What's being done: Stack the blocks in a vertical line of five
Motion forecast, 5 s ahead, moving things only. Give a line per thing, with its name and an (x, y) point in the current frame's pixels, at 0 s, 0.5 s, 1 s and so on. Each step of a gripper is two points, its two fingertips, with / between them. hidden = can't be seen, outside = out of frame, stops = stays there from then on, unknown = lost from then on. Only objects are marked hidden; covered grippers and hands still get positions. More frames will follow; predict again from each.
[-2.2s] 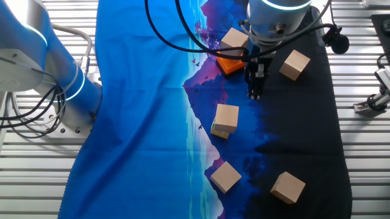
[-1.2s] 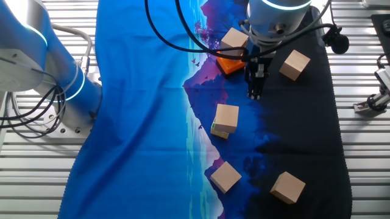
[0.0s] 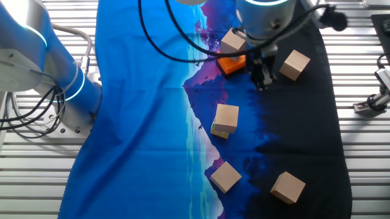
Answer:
wooden block: (226, 118) (226, 118) (226, 118) (226, 118) (226, 118) (226, 118) (226, 118) (226, 118) (230, 118) (235, 118) (242, 118)
robot gripper: (261, 89)/(250, 66) (260, 101)/(247, 78) (260, 112)/(244, 90) (256, 122)/(244, 97) (251, 132)/(245, 104) (240, 137)/(240, 107) (232, 138)/(235, 108) (228, 136)/(232, 107) (231, 134)/(235, 108) (238, 132)/(242, 108) (246, 129)/(250, 108)

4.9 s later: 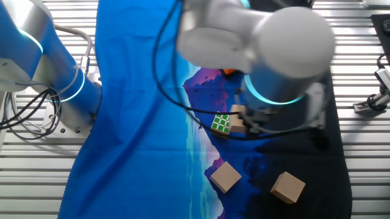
wooden block: (240, 119) (250, 113) (254, 108) (255, 108) (257, 108) (258, 108) (258, 108) (256, 107) stops
robot gripper: (244, 130)/(248, 109) (254, 125)/(257, 104) (258, 120)/(262, 99) (260, 120)/(264, 98) (261, 119)/(265, 98) (263, 119)/(266, 98) (263, 119)/(266, 98) (261, 119)/(264, 98) (258, 117)/(261, 97) (257, 118)/(260, 96) (259, 122)/(261, 94)

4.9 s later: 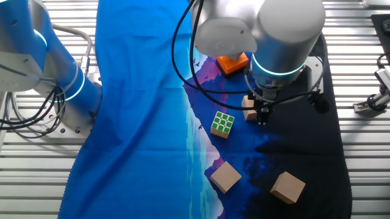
robot gripper: (258, 122)/(261, 93) (261, 126)/(262, 97) (262, 135)/(261, 106) (262, 141)/(259, 111) (262, 144)/(257, 113) (262, 145)/(256, 114) (264, 142)/(253, 113) (269, 138)/(256, 111) (270, 140)/(258, 113) (265, 145)/(259, 115) (260, 159)/(257, 128)

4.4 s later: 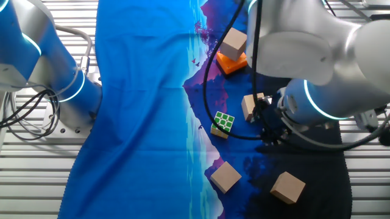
robot gripper: (266, 142)/(260, 113) (261, 156)/(257, 126) (257, 170)/(255, 139) (252, 184)/(252, 152) (248, 185)/(247, 152) (243, 185)/(242, 152) (241, 183)/(236, 152) (243, 177)/(227, 151) (243, 175)/(218, 154) (240, 177)/(214, 158) (238, 176)/(212, 158)

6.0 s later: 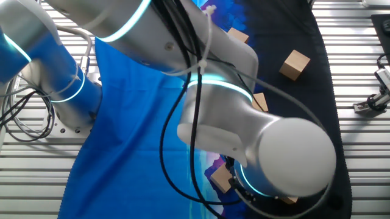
wooden block: (225, 177) (225, 177) (225, 177) (225, 177) (226, 177) (227, 178) (228, 179) (233, 174) (242, 163) (255, 148) (268, 127)
robot gripper: (236, 189)/(224, 164) (235, 193)/(227, 165) (235, 193)/(228, 165) (236, 190)/(224, 163) (236, 187)/(223, 165) (237, 187)/(225, 167) (238, 188)/(226, 168) (243, 184)/(232, 163) (253, 173)/(244, 152) (266, 159)/(259, 137) (280, 138)/(275, 116)

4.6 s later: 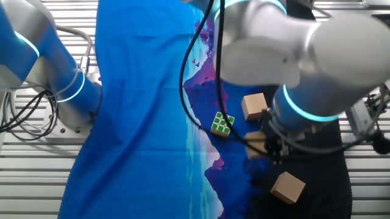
wooden block: (258, 145) (271, 122) (275, 113) (272, 105) (268, 100) stops
robot gripper: (269, 156)/(262, 134) (283, 133)/(278, 111) (286, 124)/(284, 102) (281, 116)/(282, 94) (275, 111)/(279, 90) (273, 110)/(277, 89) stops

